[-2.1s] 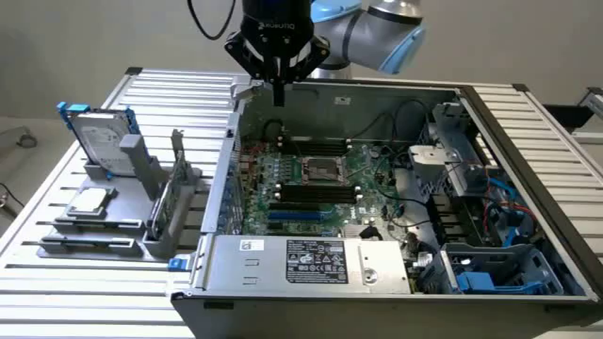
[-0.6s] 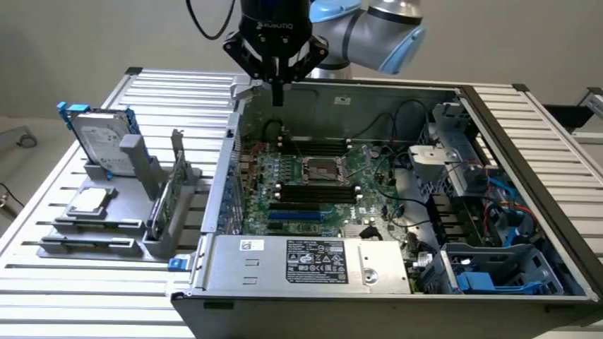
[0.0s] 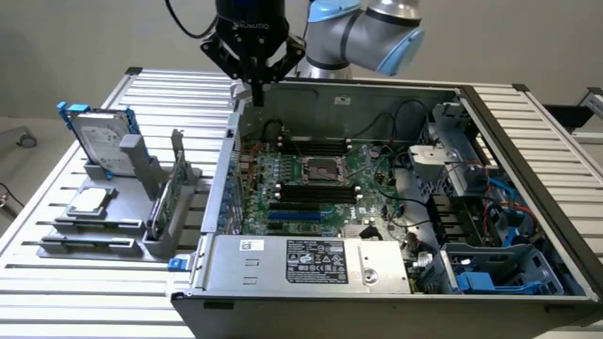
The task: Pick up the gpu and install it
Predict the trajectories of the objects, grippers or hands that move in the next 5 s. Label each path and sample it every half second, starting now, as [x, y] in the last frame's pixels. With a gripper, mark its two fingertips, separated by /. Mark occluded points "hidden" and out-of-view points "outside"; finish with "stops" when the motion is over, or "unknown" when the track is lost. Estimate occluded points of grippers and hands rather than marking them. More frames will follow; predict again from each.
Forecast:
gripper: [260, 102]/[260, 102] [244, 103]/[244, 103] [229, 105]/[228, 105] [213, 106]/[213, 106] [197, 108]/[197, 108] [182, 110]/[181, 110] [167, 113]/[166, 113] [159, 115]/[159, 115] [156, 117]/[156, 117] stops

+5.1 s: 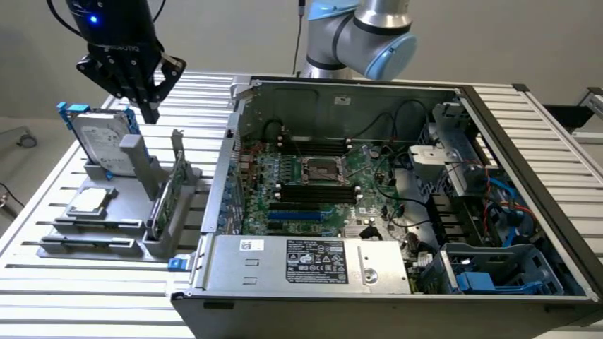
gripper: [154, 121]/[154, 121] [154, 123]/[153, 123] [154, 123]/[153, 123] [154, 123]/[153, 123] [156, 123]/[151, 123] [163, 125]/[145, 124] [166, 131]/[143, 130] [167, 138]/[144, 137] [167, 145]/[145, 144] [168, 152]/[145, 152] [168, 160]/[146, 159]

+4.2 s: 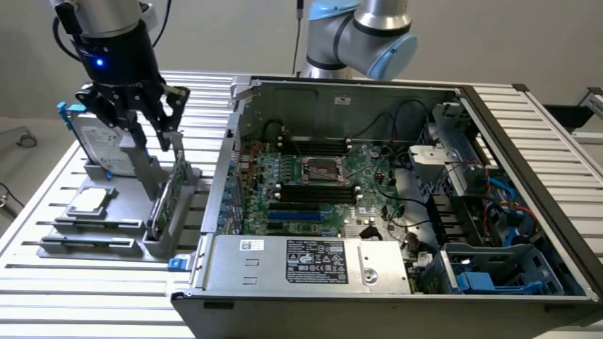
gripper: [167, 148]/[145, 147] [168, 155]/[146, 154] [168, 162]/[146, 161] [169, 169]/[147, 168] [170, 175]/[148, 174] [171, 180]/[150, 179] [173, 183]/[152, 183] [174, 187]/[153, 186] [176, 190]/[155, 189] stops

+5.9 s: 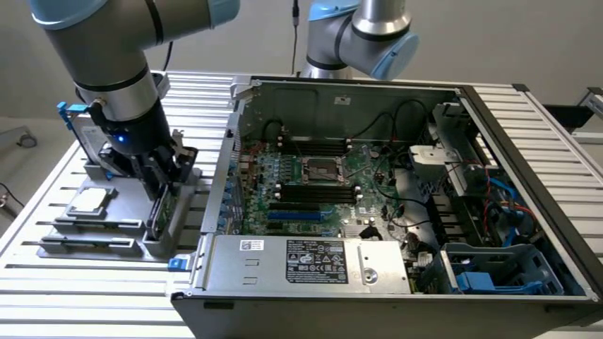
graphics card: [167, 196] [167, 196] [167, 195] [166, 194] [165, 193] [164, 192] [164, 190] [161, 185] [159, 180] [157, 174] [154, 166]
gripper: [178, 192]/[158, 191] [175, 192]/[161, 191] [173, 192]/[163, 191] [173, 192]/[163, 191] [173, 191]/[163, 191] [173, 188]/[162, 187] [171, 183]/[161, 182] [169, 178]/[158, 177] [167, 172]/[156, 172] [163, 164]/[152, 163] [159, 153]/[147, 152]

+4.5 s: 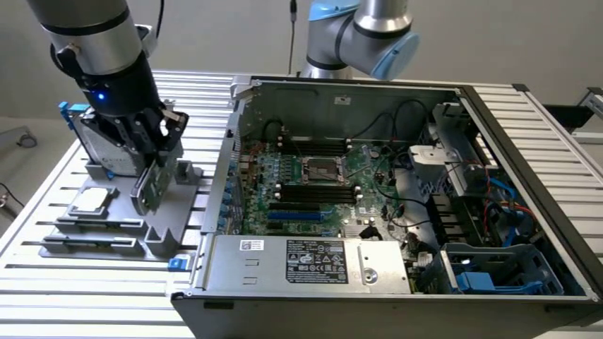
graphics card: [157, 174] [154, 166] [155, 159] [159, 152] [169, 140] [180, 128] [192, 117] [207, 113] [223, 113] [239, 114] [259, 117]
gripper: [163, 164]/[152, 163] [159, 153]/[147, 152] [160, 144]/[147, 143] [165, 134]/[153, 133] [174, 123]/[161, 122] [185, 110]/[172, 109] [199, 98]/[185, 97] [215, 93]/[201, 92] [233, 92]/[219, 92] [251, 94]/[237, 93] [268, 98]/[255, 97]

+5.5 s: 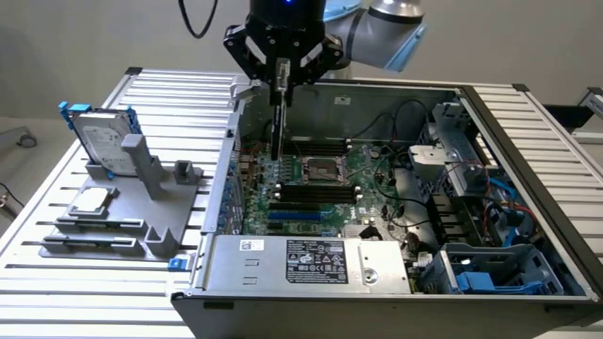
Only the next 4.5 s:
graphics card: [279, 119] [297, 122] [313, 126] [329, 131] [337, 134] stops
gripper: [285, 101]/[273, 100] [302, 105]/[290, 104] [318, 109]/[306, 109] [333, 112]/[322, 112] [343, 115]/[331, 114] stops

